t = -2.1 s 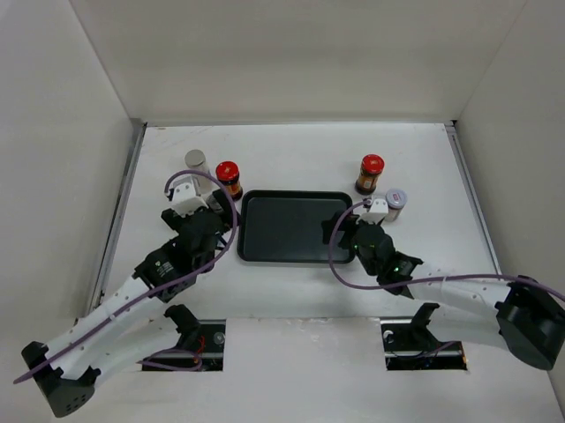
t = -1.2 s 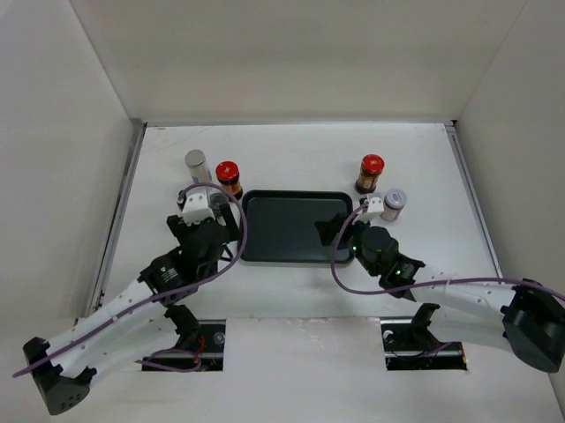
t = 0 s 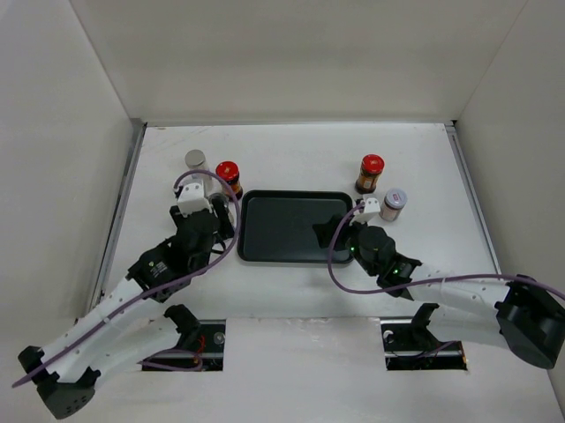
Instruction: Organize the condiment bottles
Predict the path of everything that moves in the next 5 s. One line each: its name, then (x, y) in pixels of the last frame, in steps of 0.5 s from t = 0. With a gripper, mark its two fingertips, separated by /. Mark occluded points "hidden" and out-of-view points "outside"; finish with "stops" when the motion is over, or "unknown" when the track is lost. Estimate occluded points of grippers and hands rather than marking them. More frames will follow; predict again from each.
silver-capped blue-label shaker: hidden (250, 204) (255, 198) (259, 196) stops
silver-capped white shaker: (199, 170) (199, 170) (199, 170) (199, 170) hidden hidden (199, 170) hidden hidden (290, 174) (290, 193)
left gripper: (176, 208)/(218, 198) (220, 180)/(259, 175) (228, 175)/(265, 168) (225, 170)/(264, 161) (189, 148)/(240, 133) (165, 153)/(211, 134) (166, 148)/(205, 136) (178, 132)/(216, 122) (209, 116)/(249, 106) (260, 144)/(299, 144) (268, 164)/(305, 165)
right gripper: (321, 245)/(315, 226) (327, 244)/(320, 224) (327, 244)/(320, 224) (326, 245)/(320, 225) (325, 246)/(320, 226) (325, 246)/(320, 226) (325, 246)/(320, 226) (326, 245)/(321, 224) (331, 242)/(326, 221) (340, 239)/(336, 218) (340, 239)/(336, 218)

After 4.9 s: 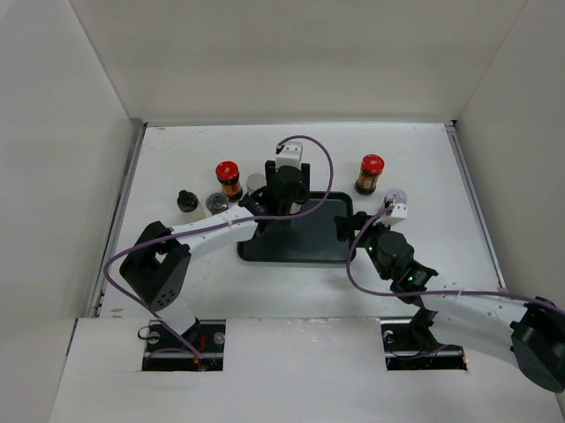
red-lidded dark sauce jar: (369, 174) (369, 174) (369, 174) (369, 174) (369, 174) (369, 174) (362, 174) (340, 180) (314, 197) stops
left gripper: (269, 163)/(306, 165) (264, 165)/(302, 167) (257, 162)/(304, 162) (241, 157)/(283, 154) (227, 206)/(256, 201) (229, 209)/(255, 209) stops
right gripper: (340, 239)/(336, 218) (339, 240)/(336, 219) (340, 240)/(337, 219) (350, 236)/(345, 214) (349, 185)/(360, 156) (352, 171)/(403, 153) (349, 178)/(391, 158) (327, 184)/(369, 167) (302, 183)/(342, 178) (327, 177)/(374, 179) (376, 174)/(429, 189)

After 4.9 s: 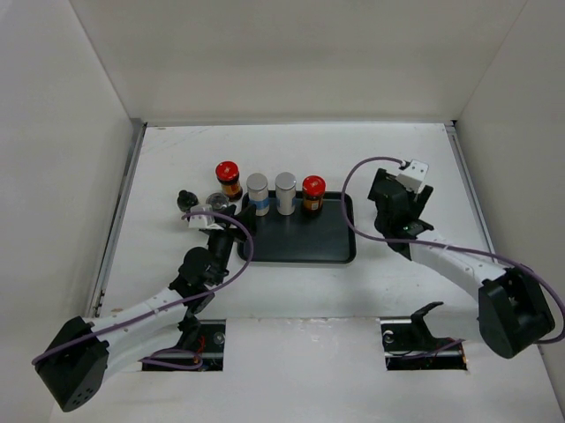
clear-topped grinder: (220, 212) (220, 212) (220, 212) (220, 212) (220, 212) (220, 212) hidden hidden hidden hidden (258, 234)
left gripper: (230, 208)/(253, 207) (230, 208)/(252, 206) (230, 208)/(252, 207) (230, 209)/(253, 208) (228, 209)/(253, 208) (179, 203)/(226, 187) (184, 194)/(235, 189) (197, 196)/(236, 188) (210, 203)/(250, 197) (232, 213)/(273, 211) (221, 213)/(273, 209)
right gripper: (377, 173)/(430, 189) (372, 181)/(419, 193) (368, 180)/(408, 189) (330, 187)/(369, 188) (316, 189)/(361, 187) (345, 216)/(356, 191) (336, 233)/(337, 209) stops

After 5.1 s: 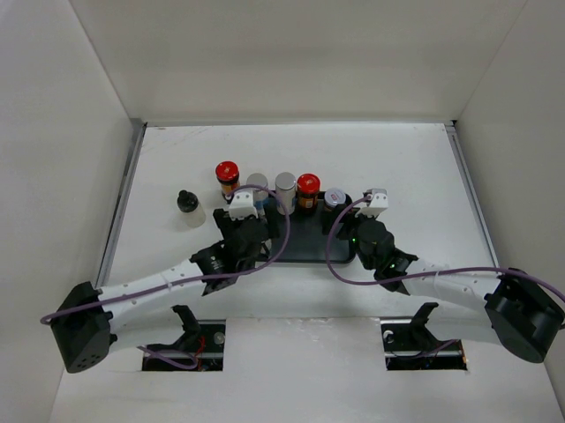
red-lidded orange-label jar: (229, 181) (229, 181) (229, 181) (229, 181) hidden (290, 203) (298, 218) (303, 231) stops
left gripper: (218, 212)/(273, 208) (202, 183)/(252, 170) (191, 159)/(235, 141) (198, 160)/(237, 148) (179, 148)/(221, 132) (236, 176)/(283, 176) (267, 199)/(310, 201) (279, 213)/(321, 215) (258, 207)/(305, 207) (208, 185)/(265, 175) (160, 197)/(206, 173)
right gripper: (335, 234)/(336, 210) (334, 234)/(335, 210) (334, 234)/(334, 210) (334, 234)/(334, 210) (335, 234)/(335, 210) (352, 222)/(352, 200) (354, 221)/(354, 199) (352, 222)/(351, 201) (351, 223)/(350, 202) (351, 224)/(350, 203) (352, 230)/(350, 209)

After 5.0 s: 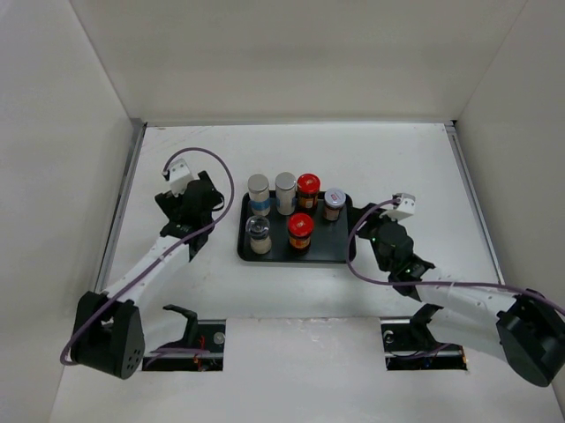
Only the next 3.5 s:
black-capped white bottle: hidden hidden hidden (309, 202) hidden hidden hidden (342, 239)
left gripper: (159, 197)/(204, 173) (161, 196)/(198, 176) (206, 193)/(239, 181) (280, 193)/(311, 192) (321, 207)/(350, 214) (328, 220)/(360, 229) (272, 209)/(314, 208) (187, 197)/(230, 174)
right gripper: (352, 230)/(350, 209) (344, 229)/(346, 210) (353, 222)/(356, 201) (375, 209)/(380, 184) (393, 204)/(402, 180) (393, 204)/(404, 182) (383, 206)/(391, 186) (370, 211)/(377, 191)

